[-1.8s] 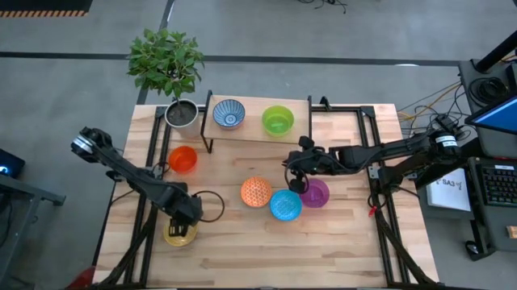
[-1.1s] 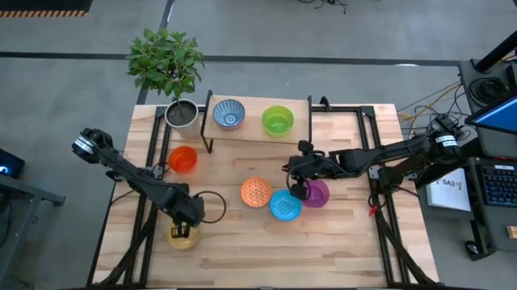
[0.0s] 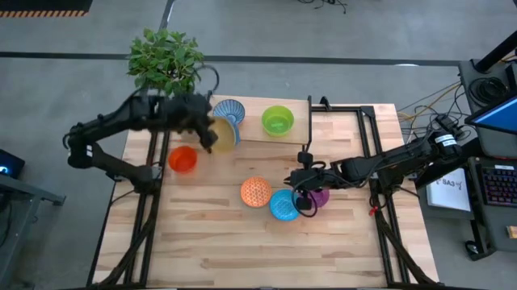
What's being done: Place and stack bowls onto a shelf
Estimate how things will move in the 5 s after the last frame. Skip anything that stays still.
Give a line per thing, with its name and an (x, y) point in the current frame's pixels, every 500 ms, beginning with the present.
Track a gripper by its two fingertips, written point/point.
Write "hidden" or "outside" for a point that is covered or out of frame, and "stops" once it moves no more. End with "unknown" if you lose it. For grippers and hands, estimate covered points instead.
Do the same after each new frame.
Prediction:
yellow patterned bowl: (223, 134) (225, 124) (226, 114) (227, 111) stops
robot's left gripper: (213, 120)/(213, 120) (211, 101)/(211, 102) (215, 97)/(215, 97) (215, 98)/(217, 99) (215, 92)/(219, 97) (222, 92)/(225, 98) (231, 98)/(232, 99) (240, 113)/(240, 113) (239, 113)/(239, 113) (239, 108)/(239, 108) (239, 112)/(239, 112)

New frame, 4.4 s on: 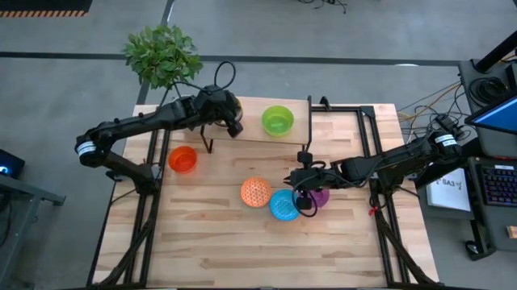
purple bowl: (314, 193) (314, 193) (314, 193) (314, 193) (314, 193) (314, 193) (316, 193) (321, 177) (289, 141) (279, 117) (278, 115)
robot's left gripper: (240, 108)/(240, 108) (240, 111)/(240, 111) (240, 116)/(240, 116) (224, 165)/(224, 165) (220, 179)/(220, 179) (221, 179)/(221, 179) (222, 179)/(222, 179) (225, 178)/(225, 178) (229, 177)/(229, 177) stops
robot's right gripper: (282, 182)/(283, 181) (283, 182)/(283, 181) (282, 182)/(283, 181) (283, 191)/(284, 190) (305, 204)/(305, 203) (312, 214)/(312, 207) (313, 212)/(313, 211) (318, 196)/(318, 196) (292, 160)/(292, 160) (279, 133)/(279, 133) (278, 129)/(278, 129)

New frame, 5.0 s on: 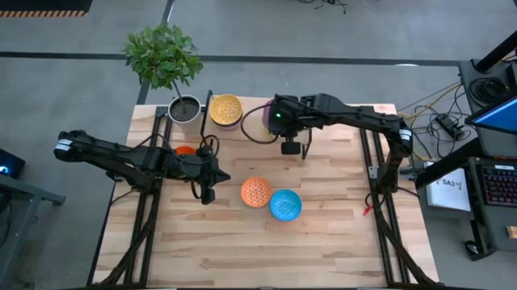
red-orange plastic bowl: (183, 160) (183, 160) (183, 160) (183, 160) (183, 160) (183, 160) hidden hidden (187, 159) (193, 163) (218, 165)
robot's left gripper: (230, 177)/(230, 177) (230, 177)/(230, 177) (230, 177)/(230, 177) (230, 177)/(230, 177) (229, 178)/(229, 178) (196, 170)/(196, 170) (188, 169)/(188, 169) (187, 164)/(191, 167) (192, 167)/(196, 170) (195, 174)/(195, 175) (218, 188)/(218, 188)
robot's right gripper: (278, 129)/(278, 129) (278, 127)/(278, 124) (273, 124)/(273, 120) (263, 122)/(263, 122) (264, 125)/(264, 125) (279, 166)/(279, 166) (283, 182)/(283, 182) (283, 182)/(283, 182) (283, 182)/(283, 182) (285, 190)/(285, 190) (288, 198)/(288, 198)

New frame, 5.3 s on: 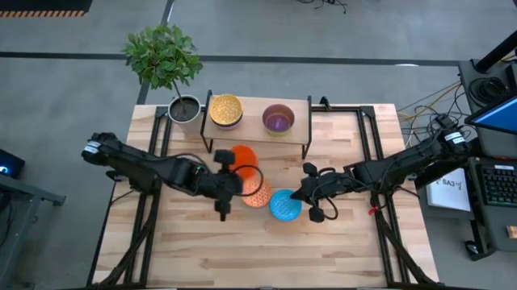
red-orange plastic bowl: (243, 162) (257, 137) (271, 113) (278, 109) (279, 115) stops
robot's left gripper: (241, 179)/(241, 179) (265, 145)/(265, 145) (276, 125)/(276, 125) (277, 120)/(277, 122) (271, 119)/(272, 126) (248, 129)/(249, 137) (239, 167)/(239, 174) (246, 190)/(245, 196) (253, 211)/(251, 218) (252, 200)/(250, 210) (249, 203)/(247, 211)
robot's right gripper: (289, 198)/(289, 198) (290, 200)/(290, 200) (290, 199)/(290, 199) (290, 199)/(290, 199) (289, 199)/(289, 199) (283, 196)/(283, 196) (278, 168)/(278, 168) (279, 176)/(279, 176) (280, 177)/(280, 177) (281, 181)/(281, 181) (281, 183)/(281, 183)

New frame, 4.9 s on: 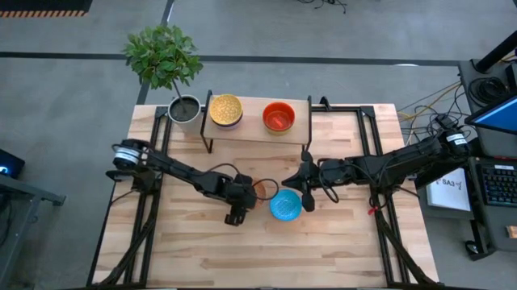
orange patterned bowl: (251, 192) (252, 188) (242, 180) (235, 164) (226, 114) (224, 103) stops
robot's left gripper: (249, 202)/(247, 211) (249, 205)/(249, 206) (241, 197)/(241, 197) (236, 181)/(236, 182) (227, 131)/(227, 131) (227, 117)/(227, 118) (229, 119)/(229, 122) (226, 114)/(226, 123) (231, 109)/(232, 117) (232, 121)/(232, 121) (233, 122)/(233, 122)

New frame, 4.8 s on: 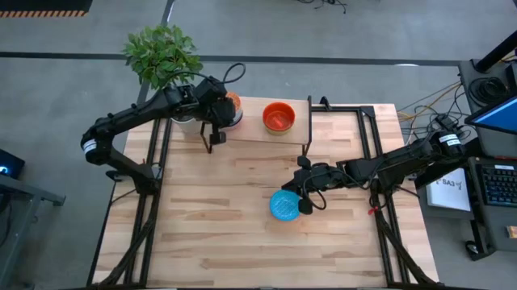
light blue bowl: (285, 205) (285, 205) (285, 205) (285, 205) (285, 205) (285, 205) (285, 205) (285, 205) (285, 205) (271, 199) (254, 177)
robot's left gripper: (232, 122)/(232, 122) (243, 109)/(243, 109) (243, 110)/(243, 110) (239, 110)/(239, 110) (229, 149)/(229, 149) (222, 170)/(222, 170) (223, 169)/(223, 169) (223, 168)/(223, 168) (223, 168)/(223, 168) (222, 165)/(222, 165) (214, 155)/(214, 155)
robot's right gripper: (281, 188)/(281, 188) (281, 188)/(281, 188) (281, 188)/(281, 188) (281, 188)/(281, 188) (280, 196)/(280, 196) (282, 199)/(282, 199) (282, 203)/(282, 196) (283, 197)/(285, 189) (282, 193)/(284, 188) (280, 191)/(280, 190) (253, 162)/(253, 162)

